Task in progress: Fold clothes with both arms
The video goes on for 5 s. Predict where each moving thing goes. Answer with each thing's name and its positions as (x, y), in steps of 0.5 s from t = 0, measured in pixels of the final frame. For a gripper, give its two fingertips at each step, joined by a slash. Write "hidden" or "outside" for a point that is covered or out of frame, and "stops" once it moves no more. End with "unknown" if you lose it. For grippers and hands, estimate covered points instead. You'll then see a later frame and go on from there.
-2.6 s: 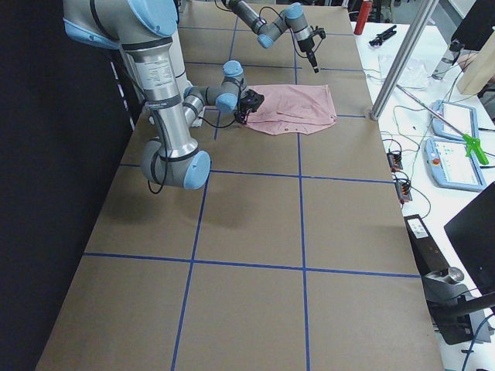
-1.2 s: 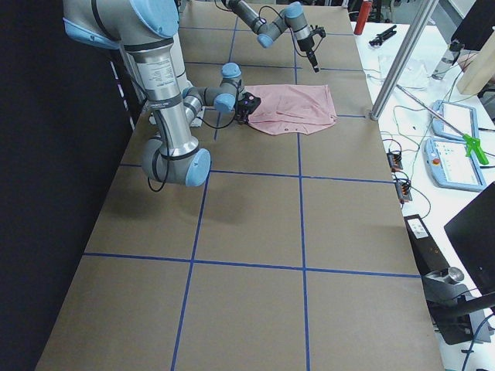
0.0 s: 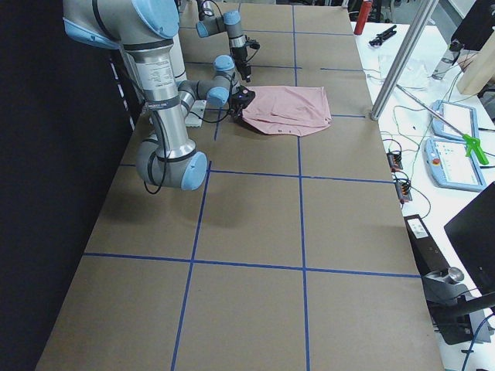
pink shirt: (288, 109) (287, 109) (287, 110) (284, 110) (278, 113) (276, 115) (281, 118) (284, 118) (287, 118) (290, 118) (291, 118)
robot's left gripper: (245, 80)/(249, 83) (233, 86)/(237, 89) (231, 88)/(235, 90) (233, 90)/(233, 90) (232, 88)/(233, 88) (231, 73)/(231, 73) (261, 70)/(261, 70) (286, 74)/(286, 74) (295, 79)/(296, 79) (313, 79)/(314, 81) (313, 61)/(314, 65)
robot's right gripper: (241, 117)/(241, 117) (241, 116)/(241, 116) (241, 116)/(241, 116) (241, 115)/(240, 116) (239, 116)/(239, 116) (228, 110)/(228, 110) (261, 108)/(260, 108) (287, 111)/(286, 112) (300, 117)/(300, 117) (327, 130)/(323, 137) (346, 146)/(341, 163)

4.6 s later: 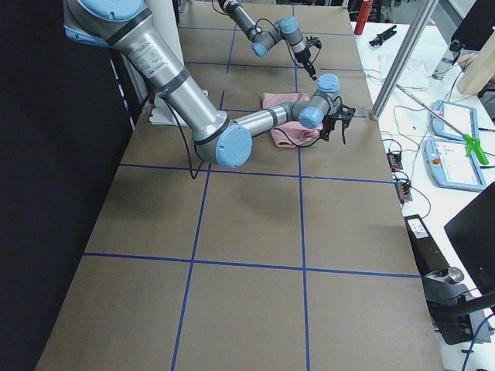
robot's left gripper: (312, 76)/(315, 79) (313, 52)/(313, 55) (310, 12)/(308, 15) outside outside outside outside stops
robot's right gripper: (333, 131)/(329, 141) (349, 158)/(346, 176) (348, 197)/(354, 220) (325, 208)/(330, 233) (320, 208)/(325, 233) (314, 213)/(318, 238) (305, 219)/(309, 245) (304, 220)/(308, 246) (301, 222)/(305, 248) (293, 228)/(298, 254) (292, 229)/(297, 254)

